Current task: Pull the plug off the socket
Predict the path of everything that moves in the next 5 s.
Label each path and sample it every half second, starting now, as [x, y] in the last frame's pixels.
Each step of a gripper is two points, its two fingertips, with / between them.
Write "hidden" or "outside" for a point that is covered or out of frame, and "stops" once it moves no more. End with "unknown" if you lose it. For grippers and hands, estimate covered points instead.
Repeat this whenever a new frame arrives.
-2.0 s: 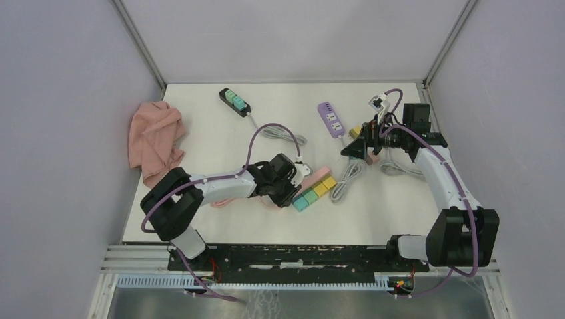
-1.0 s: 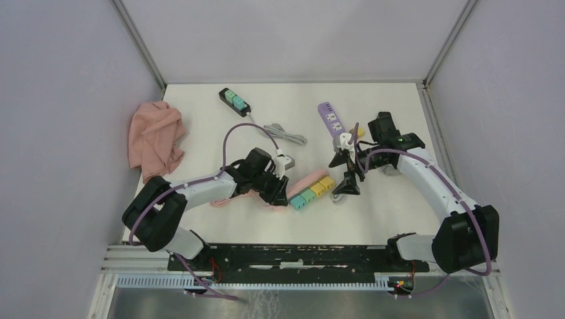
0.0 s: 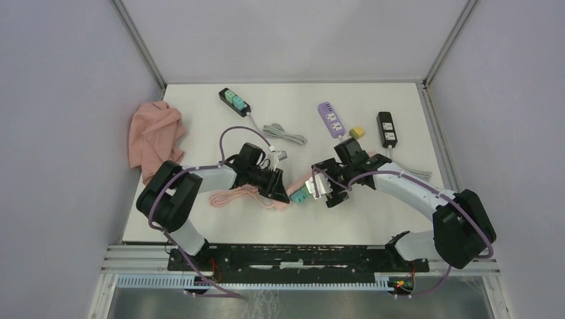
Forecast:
pink power strip: [305, 188] [303, 191] [302, 194] [300, 197] [299, 200] [298, 201] [298, 201] [298, 203] [298, 205] stops
green plug: [308, 190] hidden hidden [302, 197] [301, 197] [300, 197] [300, 197] [299, 200] stops
teal plug: [299, 197] [297, 199] [294, 200] [292, 201] [290, 199] [289, 198] [290, 198] [287, 202] [286, 205] stops
robot's left gripper: [285, 200]/[289, 202] [286, 203]/[290, 204] [279, 190]/[289, 195] [262, 172]/[277, 184] [268, 177]/[282, 193] [279, 188]/[290, 208] [291, 192]/[296, 203] [292, 198]/[295, 205] [288, 202]/[291, 208] [288, 202]/[290, 208] [288, 194]/[296, 213]
robot's right gripper: [327, 197]/[317, 173] [318, 186]/[315, 177] [317, 187]/[313, 180] [316, 195]/[313, 188] [314, 197]/[312, 190] [313, 197]/[312, 191] [313, 198]/[311, 191] [317, 198]/[312, 182] [328, 200]/[321, 179] [321, 204]/[315, 192] [318, 200]/[315, 193]

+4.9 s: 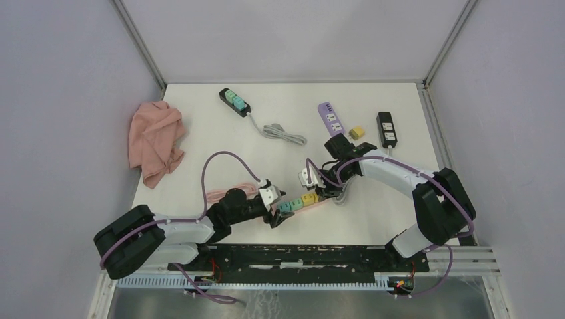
yellow plug: [319, 196] [319, 196] [320, 196] [321, 198] [322, 199] [322, 199] [322, 198] [321, 199] [322, 196] [325, 189] [339, 176]
robot's left gripper: [287, 194]/[294, 213] [300, 195]/[306, 210] [304, 198]/[306, 204] stops
robot's right gripper: [319, 200]/[316, 193] [318, 200]/[315, 194] [318, 200]/[315, 194] [320, 202]/[317, 195] [321, 200]/[318, 194] [321, 200]/[319, 194] [320, 202]/[318, 195] [321, 204]/[318, 198] [322, 200]/[319, 194] [324, 194]/[322, 187] [337, 177]/[336, 170]

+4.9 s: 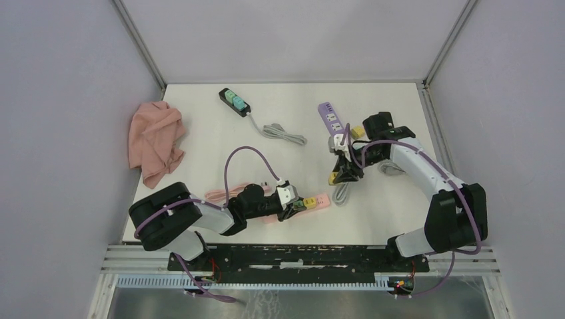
yellow plug: [334, 178] [372, 163] [374, 172] [370, 168] hidden hidden hidden hidden hidden hidden hidden
robot's right gripper: [333, 181]/[332, 174] [368, 160]/[372, 156] [370, 169]/[377, 164] [366, 159]/[376, 147] [337, 190]/[334, 167] [333, 200]/[329, 178] [328, 204]/[323, 182] [325, 205]/[320, 183] [318, 207]/[313, 185] [310, 210]/[306, 198] [310, 208]/[308, 201]

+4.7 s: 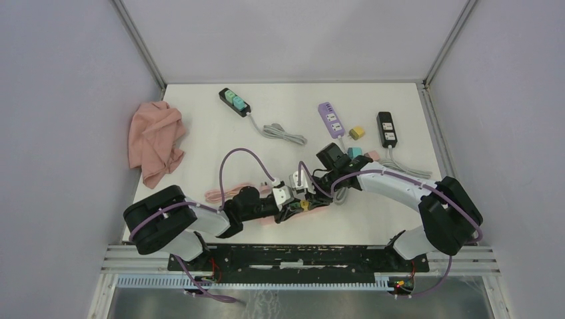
robot's left gripper: [301, 202]/[304, 209] [290, 198]/[298, 217] [286, 203]/[293, 220] [295, 204]/[300, 215] [300, 208]/[302, 214] stops

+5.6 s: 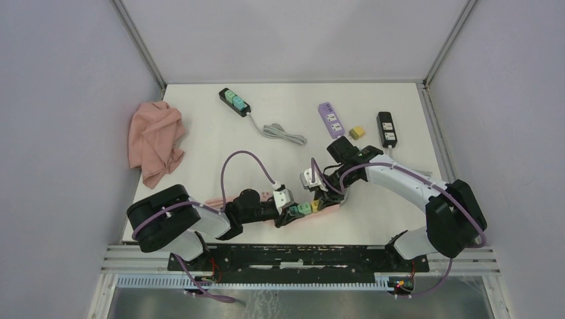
yellow plug: [316, 205] [316, 206] [317, 205] [321, 204] [323, 206] [329, 196] [335, 170] [354, 152] [370, 144] [373, 145] [372, 150]
robot's right gripper: [317, 208]/[314, 202] [318, 206]/[315, 199] [315, 205]/[314, 199] [317, 210]/[314, 204] [323, 210]/[320, 204] [329, 199]/[327, 193] [335, 170]/[336, 165] [354, 146]/[358, 144] [372, 139]/[377, 139] [376, 139]/[381, 140] [367, 149]/[379, 153]

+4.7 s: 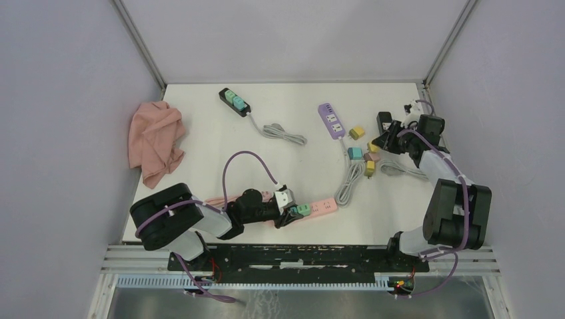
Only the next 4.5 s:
yellow plug: [373, 146] [371, 152] [377, 157] [379, 158] [378, 160] [377, 161] hidden hidden hidden hidden
robot's right gripper: [375, 142]/[379, 143] [365, 145]/[383, 149] [359, 143]/[373, 137] [343, 158]/[354, 143] [334, 164]/[340, 144] [333, 171]/[338, 153] [332, 177]/[335, 157] [330, 185]/[332, 163] [328, 192]/[328, 168] [324, 200]/[321, 176]

